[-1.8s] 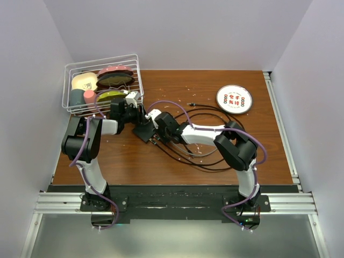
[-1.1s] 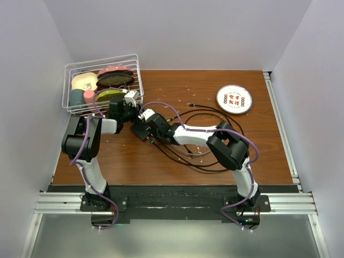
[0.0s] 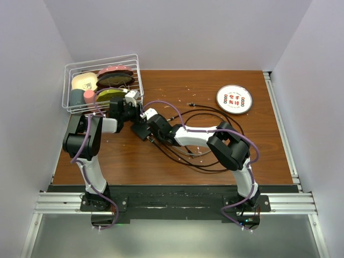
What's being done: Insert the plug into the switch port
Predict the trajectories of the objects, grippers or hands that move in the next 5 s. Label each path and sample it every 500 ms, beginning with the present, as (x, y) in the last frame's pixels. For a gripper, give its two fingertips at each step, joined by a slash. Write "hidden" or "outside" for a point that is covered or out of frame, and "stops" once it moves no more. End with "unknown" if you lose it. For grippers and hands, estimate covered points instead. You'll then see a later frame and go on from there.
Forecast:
robot's left gripper: (146, 116)/(150, 118) (146, 116)/(150, 117) (146, 115)/(150, 116) (146, 115)/(150, 116) (147, 115)/(151, 116) (144, 116)/(148, 117) (135, 120)/(144, 120) (132, 108)/(143, 107) (134, 112)/(144, 112) stops
robot's right gripper: (160, 133)/(160, 133) (159, 131)/(160, 131) (159, 130)/(159, 130) (158, 130)/(158, 130) (158, 130)/(159, 129) (158, 131)/(159, 130) (156, 134)/(156, 133) (151, 135)/(155, 132) (153, 128)/(163, 121) (171, 127)/(181, 124) (179, 134)/(181, 134)

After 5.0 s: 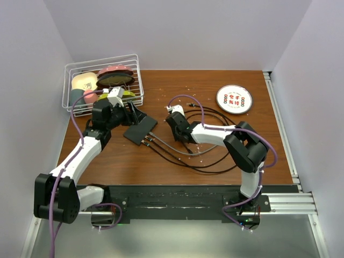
short black cable: (197, 129) (194, 120) (173, 121) (185, 117) (187, 112) (185, 110) (184, 109) (184, 113) (197, 114) (198, 112) (204, 112)
robot's left gripper: (135, 114)/(145, 114) (135, 114)/(145, 114) (135, 114)/(146, 114) (145, 114)/(152, 116) (171, 121)/(174, 130) (182, 129)/(183, 133) (185, 131)/(185, 131) (184, 132)/(184, 132) (177, 117)/(182, 130) (184, 125)/(186, 137) (192, 131)/(193, 141)
robot's right gripper: (178, 135)/(182, 133) (181, 131)/(181, 131) (169, 136)/(169, 136) (177, 129)/(177, 129) (184, 114)/(184, 114) (180, 112)/(180, 112) (180, 113)/(183, 113) (175, 121)/(176, 121) (190, 120)/(190, 120) (193, 119)/(193, 119) (196, 116)/(196, 116)

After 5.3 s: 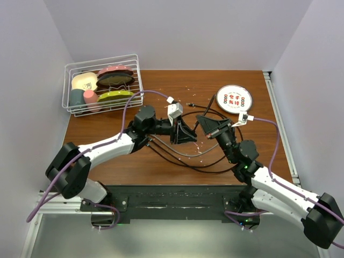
short black cable: (205, 112) (201, 115) (198, 118) (195, 119) (195, 113) (174, 103) (188, 117) (188, 122) (187, 129) (188, 137) (189, 144)
robot's left gripper: (197, 136)/(197, 139) (193, 135)/(193, 136) (182, 135)/(183, 137) (182, 141)/(182, 142) (179, 139)/(180, 140) (168, 121)/(169, 123) (177, 138)/(177, 139) (177, 139)/(177, 141) (175, 142)/(175, 143) (172, 140)/(173, 142) (174, 143)/(174, 145)
robot's right gripper: (197, 115)/(197, 115) (191, 114)/(197, 114) (183, 127)/(199, 117) (182, 139)/(192, 122) (178, 145)/(185, 128) (179, 153)/(185, 136) (174, 147)/(178, 127) (171, 146)/(175, 131) (168, 143)/(170, 136) (167, 147)/(170, 134) (178, 149)/(183, 138)

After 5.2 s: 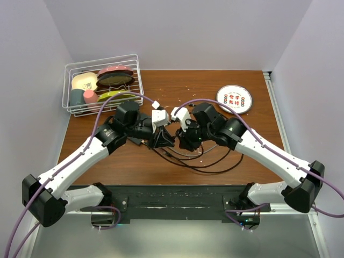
robot's left gripper: (175, 142)/(175, 144) (168, 120)/(174, 137) (166, 115)/(172, 131) (171, 124)/(172, 139) (172, 130)/(172, 132) (171, 130)/(171, 131) (169, 130)/(169, 132) stops
robot's right gripper: (180, 146)/(183, 141) (184, 138)/(184, 138) (180, 140)/(180, 140) (178, 141)/(178, 141) (177, 143)/(177, 143) (174, 149)/(181, 133) (170, 133)/(174, 123) (167, 130)/(169, 125) (168, 129)/(170, 125) (168, 129)/(169, 127) (168, 128)/(168, 128)

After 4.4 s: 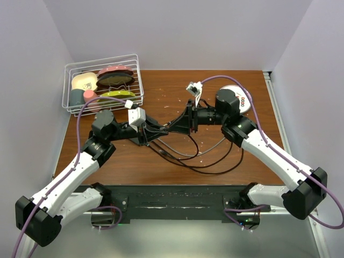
short black cable: (183, 147) (186, 149) (186, 149) (184, 147) (185, 147) (185, 148) (188, 148) (191, 147) (190, 149) (186, 151) (183, 151)
robot's left gripper: (168, 129)/(168, 131) (168, 129)/(168, 131) (167, 127)/(168, 129) (167, 126)/(167, 128) (167, 126)/(167, 128) (167, 127)/(167, 128) (161, 114)/(168, 129) (149, 103)/(160, 115) (136, 115)/(146, 117) (129, 117)/(140, 116) (129, 120)/(139, 117)
robot's right gripper: (168, 129)/(169, 126) (168, 128)/(168, 128) (168, 126)/(168, 126) (168, 128)/(169, 125) (168, 128)/(168, 126) (168, 127)/(168, 127) (169, 128)/(169, 128) (177, 125)/(178, 125) (178, 131)/(178, 131) (167, 134)/(168, 133) (162, 130)/(163, 130)

